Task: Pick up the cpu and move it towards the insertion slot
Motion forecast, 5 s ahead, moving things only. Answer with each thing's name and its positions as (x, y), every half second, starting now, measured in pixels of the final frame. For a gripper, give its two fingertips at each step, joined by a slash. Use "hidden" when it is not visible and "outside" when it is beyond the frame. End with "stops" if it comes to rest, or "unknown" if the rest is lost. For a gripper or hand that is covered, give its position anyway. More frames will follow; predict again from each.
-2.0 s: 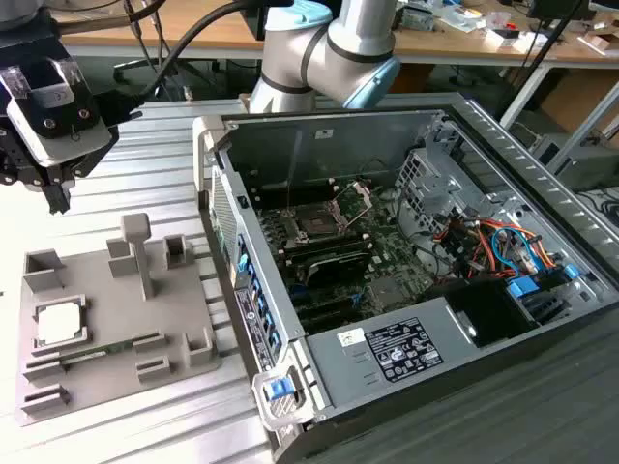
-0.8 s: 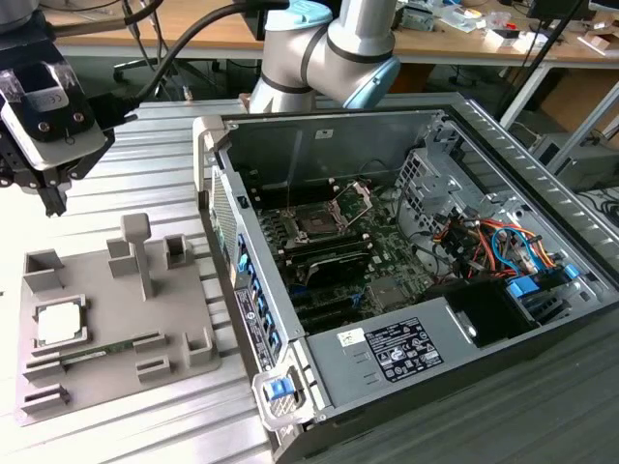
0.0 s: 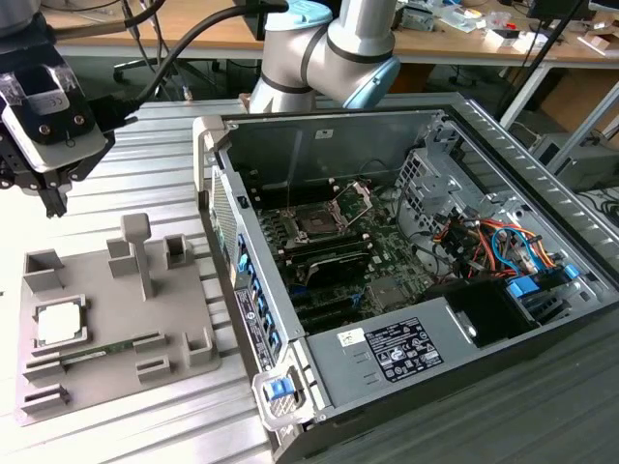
gripper: (65, 215)/(64, 215) (65, 215)/(64, 215) (65, 216)/(64, 216) (66, 217)/(65, 217) (66, 218)/(65, 218) (66, 219)/(66, 219) (67, 221)/(66, 221) (67, 223)/(66, 223) stops

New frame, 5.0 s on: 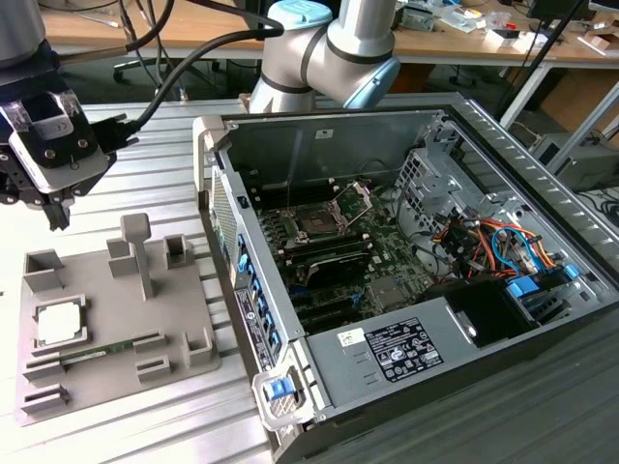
gripper: (68, 228)/(67, 228) (68, 229)/(67, 230) (68, 231)/(67, 232) (68, 233)/(68, 233) (69, 235)/(68, 235) (67, 238)/(66, 238) (65, 242)/(65, 242) (65, 245)/(64, 245) (65, 248)/(64, 248) stops

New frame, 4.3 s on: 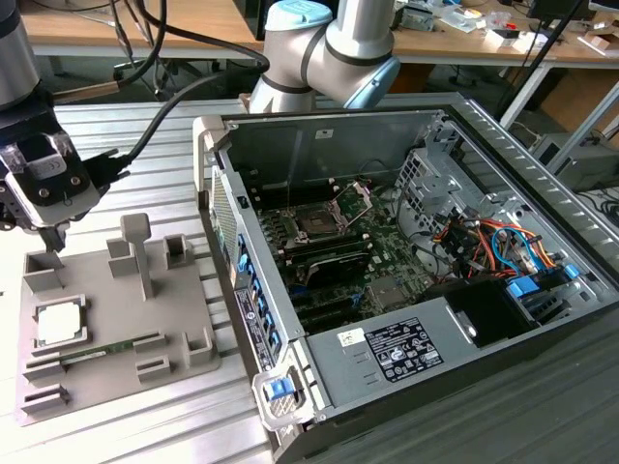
gripper: (64, 250)/(63, 250) (63, 251)/(63, 252) (63, 253)/(63, 253) (63, 254)/(63, 254) (64, 256)/(63, 256) (64, 258)/(63, 258) (64, 260)/(64, 260) (65, 262)/(64, 262) stops

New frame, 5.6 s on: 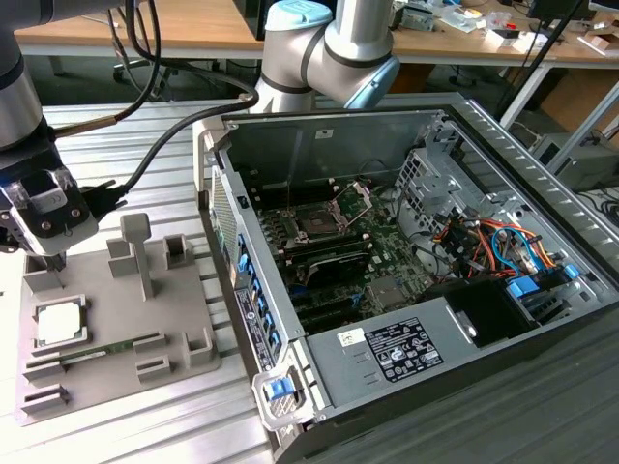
gripper: (65, 268)/(64, 269) (65, 270)/(64, 270) (65, 271)/(64, 271) (65, 272)/(64, 272) (65, 274)/(64, 274) (65, 275)/(64, 275) (64, 276)/(64, 276) (64, 277)/(63, 277) (64, 280)/(63, 280) stops

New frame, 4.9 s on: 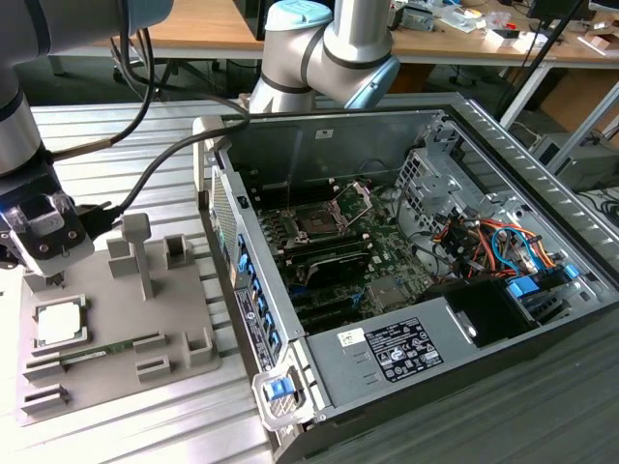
gripper: (63, 282)/(63, 282) (63, 284)/(63, 284) (63, 285)/(62, 285) (62, 286)/(62, 286) (62, 288)/(62, 288) (62, 289)/(61, 289) (61, 291)/(61, 291) (61, 292)/(61, 292) (61, 294)/(60, 294) stops

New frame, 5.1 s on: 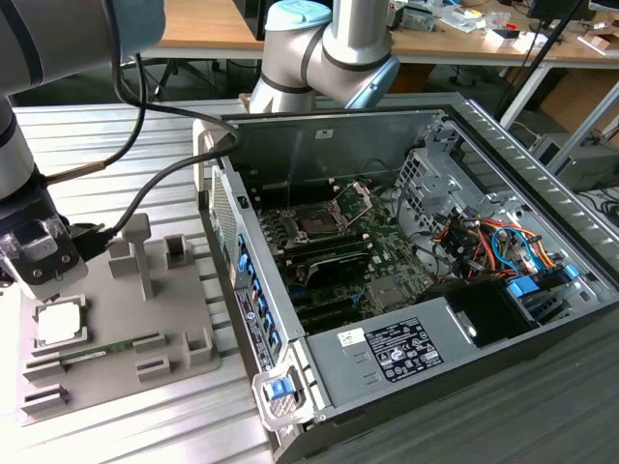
gripper: (59, 298)/(59, 298) (59, 301)/(59, 301) (59, 304)/(59, 304) (60, 306)/(59, 306) (60, 308)/(59, 308) (60, 310)/(59, 310) (60, 312)/(59, 312) (60, 313)/(60, 313) (61, 315)/(60, 315) stops

